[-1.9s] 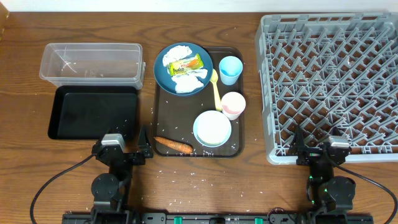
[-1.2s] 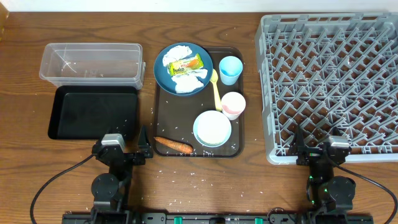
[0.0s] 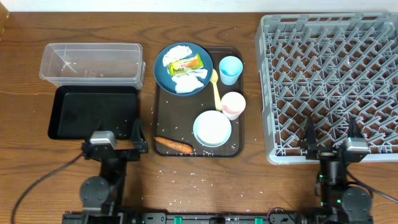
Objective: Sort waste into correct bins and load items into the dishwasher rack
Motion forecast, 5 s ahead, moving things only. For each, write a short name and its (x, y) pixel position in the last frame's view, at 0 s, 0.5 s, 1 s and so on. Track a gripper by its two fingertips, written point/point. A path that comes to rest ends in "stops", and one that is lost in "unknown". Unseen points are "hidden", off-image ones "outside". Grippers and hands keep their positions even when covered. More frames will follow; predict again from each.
yellow-green snack wrapper: (186, 65) (186, 65) (186, 65) (186, 65) (187, 65) (187, 65) (181, 53) (150, 45) (112, 61) (112, 65) (112, 65)
crumpled white napkin: (185, 70) (185, 70) (185, 70) (185, 70) (185, 70) (184, 70) (180, 61) (152, 53) (113, 66) (109, 70) (109, 70)
robot's left gripper: (101, 119)/(136, 117) (91, 62)/(132, 61) (147, 37)/(179, 40) (170, 51)/(195, 60) (176, 59)/(196, 73) (182, 64)/(189, 69) (184, 68)/(184, 68) (141, 31)/(142, 31) (104, 57)/(117, 57) (115, 43)/(135, 45) (197, 81)/(215, 84)
robot's right gripper: (310, 115)/(350, 117) (304, 77)/(346, 72) (293, 71)/(330, 68) (290, 81)/(326, 78) (290, 81)/(326, 78) (290, 81)/(326, 78) (290, 81)/(326, 78) (289, 82)/(324, 79) (289, 83)/(323, 80) (287, 82)/(322, 78) (286, 83)/(320, 79)

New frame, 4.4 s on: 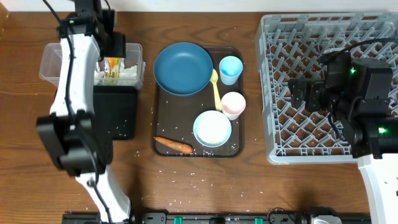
pink cup: (233, 105) (233, 105) (233, 105) (233, 105) (233, 104) (232, 100) (228, 82) (224, 65) (221, 57) (262, 65) (301, 86)
robot's left gripper: (105, 47)/(124, 49) (186, 74)/(204, 77) (214, 96)/(231, 98) (215, 99)/(226, 100) (223, 102)/(228, 103) (216, 93)/(216, 93) (206, 62)/(207, 62) (211, 62)/(211, 62) (210, 63)/(212, 60) (193, 63)/(204, 59) (164, 68)/(178, 65)
robot's right gripper: (288, 82)/(323, 78) (286, 83)/(320, 79) (286, 84)/(320, 80) (286, 84)/(320, 81) (286, 85)/(320, 82) (284, 75)/(318, 70) (251, 62)/(270, 46) (225, 73)/(231, 53) (219, 70)/(223, 55) (267, 57)/(276, 55) (306, 96)/(328, 101)

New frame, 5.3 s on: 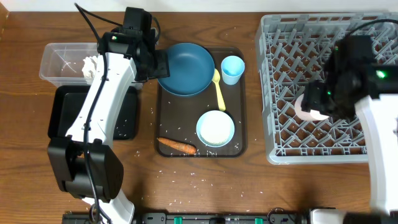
pink cup: (312, 107) (290, 124) (285, 122) stops
light blue cup: (233, 70) (233, 70) (233, 70) (233, 70) (233, 72) (233, 68) (222, 52) (213, 47) (227, 56) (255, 56) (308, 81)
robot's left gripper: (151, 72)/(166, 70) (148, 72)/(164, 71) (171, 53)/(198, 56) (206, 53)/(230, 59) (221, 66)/(234, 70) (225, 69)/(225, 69) (209, 46)/(209, 46) (204, 49)/(204, 49) (225, 61)/(225, 61) (226, 60)/(228, 58) (187, 53)/(199, 49)
robot's right gripper: (302, 104)/(326, 109) (282, 114)/(306, 117) (277, 110)/(308, 113) (290, 92)/(325, 94) (290, 91)/(325, 93) (290, 86)/(324, 87) (264, 63)/(288, 50) (240, 70)/(245, 40) (229, 72)/(228, 48) (231, 66)/(233, 48) (308, 82)/(327, 84)

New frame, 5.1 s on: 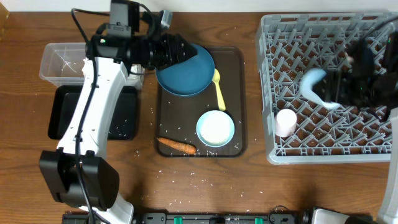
light blue cup: (320, 89) (334, 114) hidden hidden hidden (323, 124) stops
dark blue plate: (185, 69) (185, 69) (185, 69) (185, 69) (185, 69) (184, 71) (183, 72) (231, 53) (321, 20) (353, 21) (381, 26)
robot's left gripper: (181, 58)/(194, 53) (161, 71)/(180, 70) (159, 70)/(178, 69) (155, 71)/(174, 69) (110, 83)/(129, 75) (106, 85)/(124, 76) (102, 83)/(120, 74) (100, 82)/(121, 72) (96, 83)/(125, 71) stops
robot's right gripper: (315, 90)/(336, 93) (325, 110)/(348, 116) (315, 109)/(348, 118) (291, 41)/(323, 44) (215, 54)/(233, 55) (208, 70)/(213, 71) (210, 69)/(210, 69) (246, 41)/(246, 41) (383, 11)/(383, 11) outside outside

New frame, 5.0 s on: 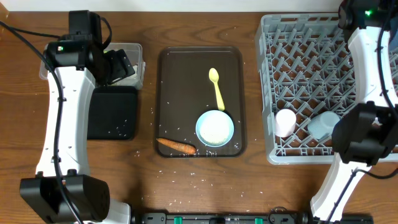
dark blue plate: (382, 26) (373, 30) (364, 33) (361, 35) stops
yellow spoon: (217, 89) (217, 89) (217, 89) (217, 89) (217, 89) (217, 89) (217, 89) (217, 89) (215, 89) (221, 81) (257, 52)
robot's right gripper: outside outside (359, 25)/(379, 8) (343, 24)/(375, 5) (278, 10)/outside (204, 62)/(221, 57) (210, 82)/(221, 82) (212, 84)/(220, 83) (213, 87)/(215, 87) (215, 86)/(215, 86) (276, 35)/(276, 35)

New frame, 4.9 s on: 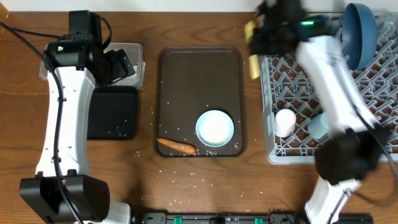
yellow spoon: (252, 50) (273, 59) (276, 73) (272, 81) stops
light blue bowl of rice: (215, 129) (215, 129) (215, 129) (215, 129) (215, 129) (215, 129) (215, 129) (214, 124) (182, 108) (116, 99) (106, 103)
robot's left gripper: (95, 84)/(125, 70) (95, 84)/(125, 70) (95, 84)/(126, 70) (95, 84)/(126, 70) (131, 82)/(158, 73) (208, 109)/(230, 111) (229, 124)/(240, 126) (232, 126)/(233, 127) (197, 102)/(197, 102) (125, 87)/(126, 86) (102, 92)/(102, 92)
robot's right gripper: (255, 43)/(255, 43) (285, 48)/(285, 48) (271, 60)/(284, 60) (259, 58)/(283, 57) (285, 55)/(312, 57) (322, 54)/(350, 62) stops

